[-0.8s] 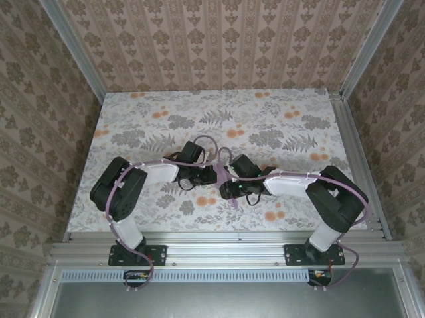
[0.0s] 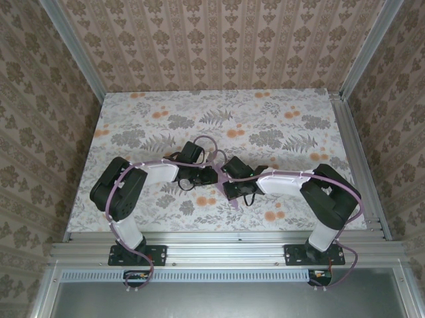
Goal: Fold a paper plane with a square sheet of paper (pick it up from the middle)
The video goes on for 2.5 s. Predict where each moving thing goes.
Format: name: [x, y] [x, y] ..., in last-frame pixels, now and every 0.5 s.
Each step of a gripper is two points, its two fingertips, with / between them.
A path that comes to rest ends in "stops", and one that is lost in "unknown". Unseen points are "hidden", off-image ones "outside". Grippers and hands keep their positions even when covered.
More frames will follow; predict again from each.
purple paper plane: [226, 182] [229, 176] stops
robot's left gripper: [214, 181]/[217, 181] [203, 177]/[212, 176] [189, 171]/[200, 171] [188, 174]/[199, 174] [164, 153]/[186, 156] [125, 162]/[149, 159]
robot's right gripper: [228, 192]/[229, 191] [236, 186]/[236, 185] [230, 184]/[233, 183] [229, 183]/[236, 181] [236, 164]/[251, 159] [272, 149]/[296, 148]

